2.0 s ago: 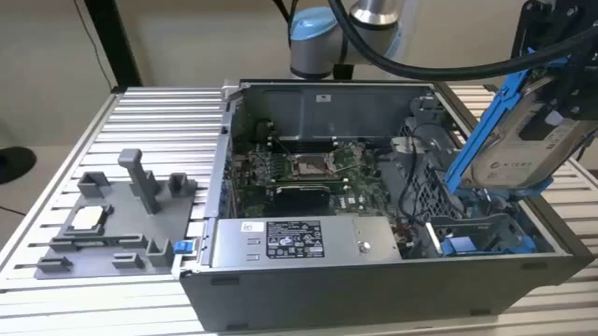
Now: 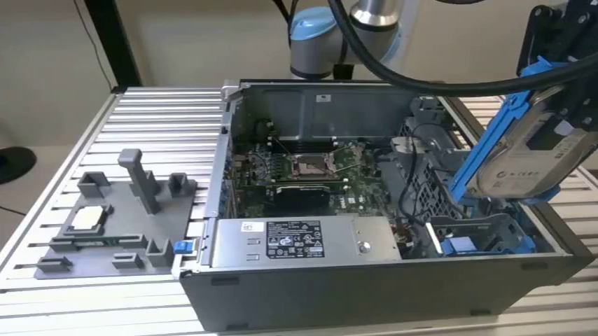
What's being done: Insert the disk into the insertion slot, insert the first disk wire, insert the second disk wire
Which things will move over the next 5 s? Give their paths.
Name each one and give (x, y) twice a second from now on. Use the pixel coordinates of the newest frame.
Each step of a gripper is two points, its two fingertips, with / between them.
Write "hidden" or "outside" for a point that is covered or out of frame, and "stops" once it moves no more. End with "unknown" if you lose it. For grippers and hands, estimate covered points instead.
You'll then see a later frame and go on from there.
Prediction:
hard disk in blue caddy: (530, 138) (527, 143) (525, 148) (522, 153) (520, 157) (517, 161) (515, 164) (512, 168) (509, 173) (507, 177) (505, 181)
gripper: (530, 138)/(530, 138) (528, 145)/(528, 145) (525, 150)/(525, 150) (521, 155)/(521, 155) (520, 157)/(520, 157) (520, 157)/(520, 157) (516, 162)/(516, 162) (512, 167)/(512, 167) (509, 172)/(509, 172) (507, 176)/(507, 176) (505, 179)/(505, 179)

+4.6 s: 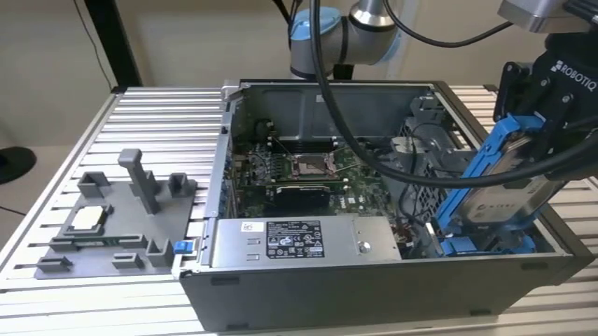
hard disk in blue caddy: (506, 178) (505, 181) (503, 184) (501, 185) (500, 186) stops
gripper: (507, 176)/(507, 176) (505, 179)/(505, 179) (504, 181)/(504, 181) (502, 182)/(502, 182) (501, 182)/(501, 182) (500, 183)/(500, 183) (498, 185)/(498, 185) (496, 188)/(496, 188) (495, 189)/(495, 189) (496, 186)/(496, 186) (497, 185)/(497, 185)

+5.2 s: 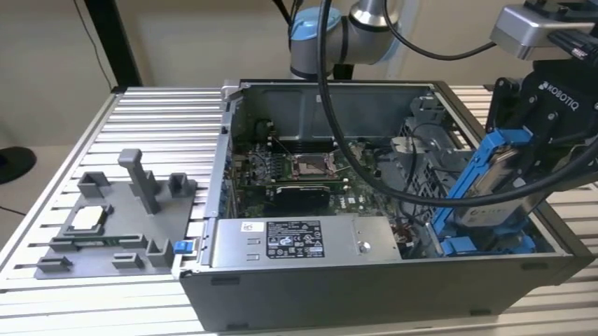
hard disk in blue caddy: (498, 189) (497, 192) (494, 196) (491, 202) (489, 206) (486, 211) (483, 216) (481, 220) (476, 228) (471, 237) (466, 246)
gripper: (497, 185)/(497, 185) (496, 186)/(496, 186) (493, 190)/(493, 190) (490, 196)/(490, 196) (486, 201)/(486, 201) (484, 204)/(484, 204) (483, 205)/(483, 205) (478, 192)/(493, 215) (470, 172)/(510, 229) (470, 172)/(510, 229) (474, 165)/(516, 223)

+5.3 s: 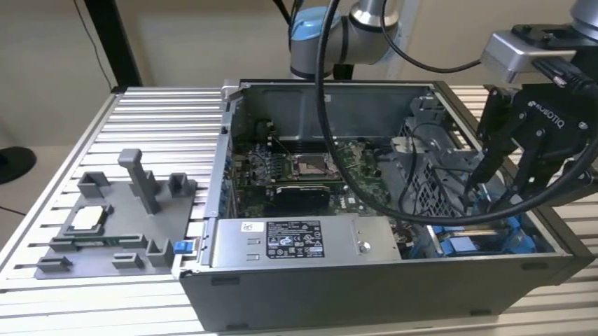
gripper: (477, 161)/(519, 219) (478, 157)/(521, 214) (480, 150)/(525, 207) (475, 148)/(518, 203) (474, 145)/(515, 199) (470, 145)/(510, 198) (469, 147)/(508, 200) (467, 149)/(507, 201) (464, 149)/(508, 201) stops

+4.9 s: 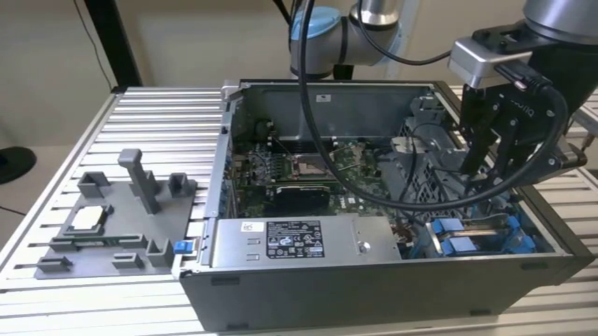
gripper: (462, 150)/(507, 202) (462, 150)/(507, 201) (462, 150)/(507, 201) (462, 150)/(507, 201) (462, 150)/(507, 201) (462, 149)/(506, 201) (462, 149)/(506, 201) (462, 149)/(506, 201) (468, 161)/(495, 193) (477, 180)/(477, 180) (477, 180)/(477, 180)

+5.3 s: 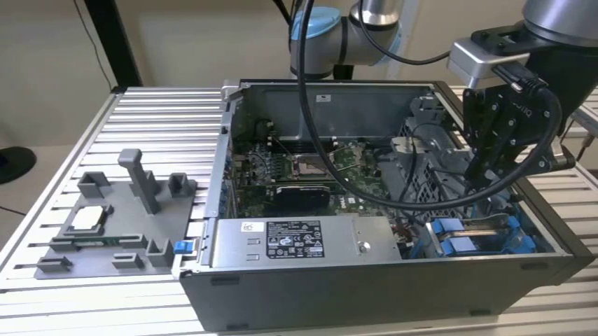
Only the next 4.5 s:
black disk wire with connector: (462, 178) (463, 179) (465, 179) (468, 179) (473, 177) (476, 176) stops
gripper: (477, 180)/(477, 180) (479, 180)/(479, 180) (485, 183)/(485, 183) (492, 186)/(492, 186) (498, 187)/(498, 187) (503, 189)/(503, 189) stops

